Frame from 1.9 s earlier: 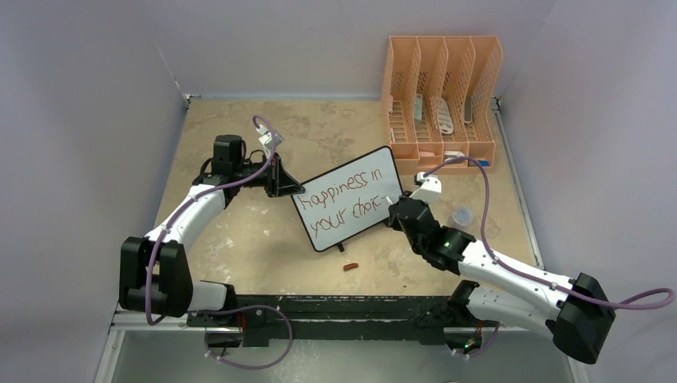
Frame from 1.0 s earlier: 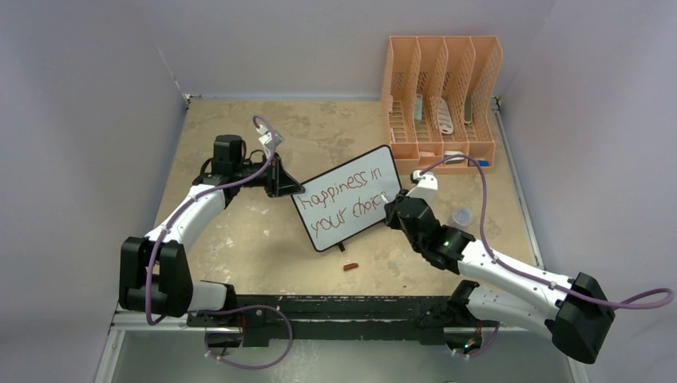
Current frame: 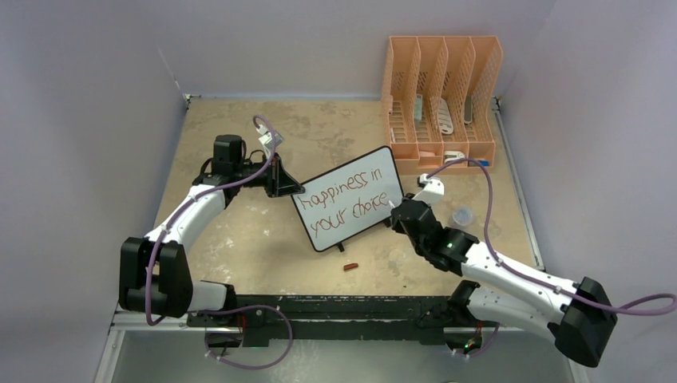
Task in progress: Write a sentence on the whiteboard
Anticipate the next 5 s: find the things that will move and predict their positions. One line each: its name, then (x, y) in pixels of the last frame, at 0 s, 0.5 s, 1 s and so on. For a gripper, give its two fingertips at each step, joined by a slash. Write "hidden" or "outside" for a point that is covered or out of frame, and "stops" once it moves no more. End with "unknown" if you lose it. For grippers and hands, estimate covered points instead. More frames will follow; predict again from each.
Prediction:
white marker pen: (398, 211) (400, 205) (400, 201) (398, 201) (396, 203) (399, 206) (399, 207) (401, 204) (403, 201) (406, 198) (413, 192)
robot's left gripper: (303, 188)/(304, 189) (303, 188)/(303, 189) (303, 188)/(303, 189) (303, 188)/(304, 189) (303, 188)/(303, 189) (303, 188)/(303, 189) (303, 188)/(304, 189) (303, 188)/(304, 189) (298, 184)/(302, 188) (284, 173)/(298, 183) (285, 176)/(301, 188)
robot's right gripper: (395, 209)/(397, 210) (399, 203)/(401, 204) (397, 198)/(399, 199) (394, 199)/(396, 199) (392, 201)/(394, 202) (396, 205)/(398, 206) (397, 206)/(399, 207) (393, 209)/(395, 210) (400, 201)/(403, 202) (404, 198)/(406, 198) (412, 193)/(414, 193)

